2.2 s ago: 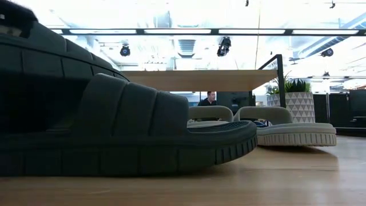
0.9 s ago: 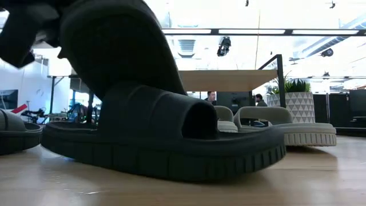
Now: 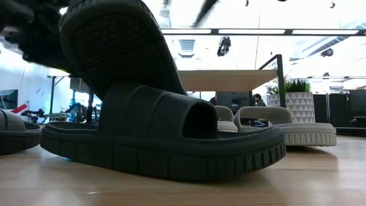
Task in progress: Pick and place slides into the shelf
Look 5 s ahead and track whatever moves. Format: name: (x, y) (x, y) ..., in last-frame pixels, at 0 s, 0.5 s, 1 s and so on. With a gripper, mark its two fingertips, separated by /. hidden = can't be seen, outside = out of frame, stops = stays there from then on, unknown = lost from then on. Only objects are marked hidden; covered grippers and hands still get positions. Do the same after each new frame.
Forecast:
black slide sandal: (163, 136) (163, 136) (156, 135) (148, 134) (144, 133) stops
black slide sandal: (127, 68) (127, 68) (117, 68) (106, 69) (101, 74) (105, 95) (107, 108) (106, 108) (106, 108) (122, 119) hidden
left gripper: (91, 83)/(96, 79) (83, 77)/(86, 73) (69, 81)/(73, 77) (54, 85)/(59, 81) (38, 82)/(44, 78) (29, 76)/(34, 71) (23, 72)/(29, 67) (23, 72)/(29, 67) (22, 74)/(28, 69) (22, 74)/(28, 69) (19, 74)/(25, 69)
right gripper: (165, 6)/(193, 26) (201, 58)/(208, 60) outside outside outside outside (91, 61)/(95, 62) outside (73, 93)/(80, 95) (85, 104)/(91, 106) (109, 98)/(115, 100)

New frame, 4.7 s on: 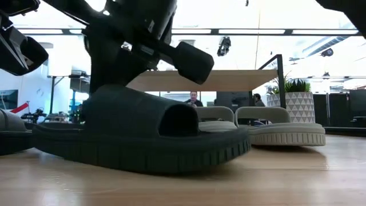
black slide sandal: (141, 133) (142, 134) (142, 134) (142, 134) (147, 134) (150, 133) (146, 133) stops
black slide sandal: (133, 126) hidden hidden hidden hidden (143, 127) stops
left gripper: (22, 74)/(28, 69) (17, 74)/(23, 69) (13, 73)/(18, 69) (46, 82)/(54, 78) (78, 120)/(86, 117) (67, 118)/(75, 115) (67, 104)/(73, 100) (64, 110)/(70, 106) (48, 92)/(54, 88) outside outside
right gripper: (93, 112)/(98, 113) (120, 89)/(126, 91) (146, 67)/(153, 69) (151, 21)/(204, 40) (180, 16)/(239, 36) (241, 10)/(294, 24) (297, 0)/(345, 9) (224, 50)/(262, 65) outside outside outside

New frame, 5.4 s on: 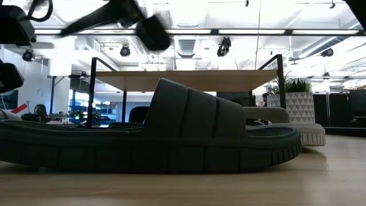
black slide sandal: (146, 133) (146, 133) (146, 133) (146, 133) (146, 133) (146, 133) (132, 119) (67, 33) (47, 10) (47, 30) (49, 57)
right gripper: (71, 0)/(59, 35) outside outside outside (210, 55)/(254, 105) (192, 81)/(235, 114) (184, 63)/(201, 77) outside outside outside outside

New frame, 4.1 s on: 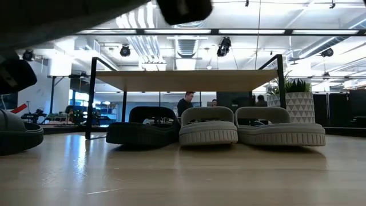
black slide sandal: (46, 9) (48, 36) (50, 62) (53, 88) (58, 107) (60, 112) (60, 112) (60, 112) (44, 113) (43, 123) (43, 130)
gray slide sandal: (11, 133) (13, 133) (14, 132) (15, 132) (14, 132) (11, 133) (11, 133) (11, 133) (7, 132) (5, 132) (3, 132)
right gripper: outside outside outside (56, 46)/(70, 56) (61, 43)/(91, 63) (93, 39)/(113, 58) (119, 71)/(125, 74) (112, 104)/(116, 105) (93, 107)/(97, 108) (62, 53)/(71, 66) (27, 23)/(38, 42)

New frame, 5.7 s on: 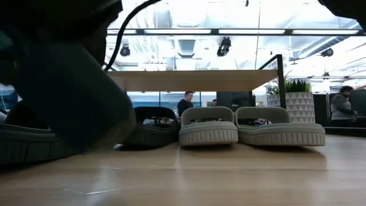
black slide sandal: (43, 130) (54, 130) (83, 127) (92, 127) stops
beige slide sandal: (208, 126) (208, 126) (204, 126) (200, 126) (200, 126) (200, 126) (200, 126) (200, 126) (200, 126) stops
beige slide sandal: (279, 128) (279, 128) (274, 127) (270, 127) (270, 127) stops
gray slide sandal: (3, 132) hidden (10, 130) stops
right gripper: (0, 132)/(0, 136) (0, 148)/(6, 151) (42, 142)/(50, 144) (28, 120)/(36, 123) (214, 114)/(222, 115) (182, 70)/(188, 68) (236, 73)/(242, 72) (295, 108)/(304, 108) (290, 140)/(300, 140) (263, 129)/(270, 129) (236, 118)/(241, 118)

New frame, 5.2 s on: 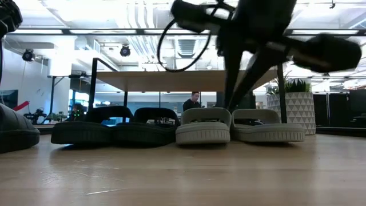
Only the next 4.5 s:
black slide sandal: (92, 126) (92, 126) (92, 126) (92, 126) (93, 126) (94, 126) (95, 126) (101, 126) (113, 126) (116, 126)
black slide sandal: (145, 127) (146, 127) (146, 127) (147, 127) (151, 127) (154, 127) stops
right gripper: (225, 113)/(229, 114) (202, 112)/(207, 113) (180, 112)/(185, 112) (157, 111)/(162, 112) (133, 112)/(138, 113) (108, 113)/(113, 114) (86, 118)/(92, 120) (78, 139)/(86, 140) (89, 136)/(96, 137) (97, 129)/(103, 130)

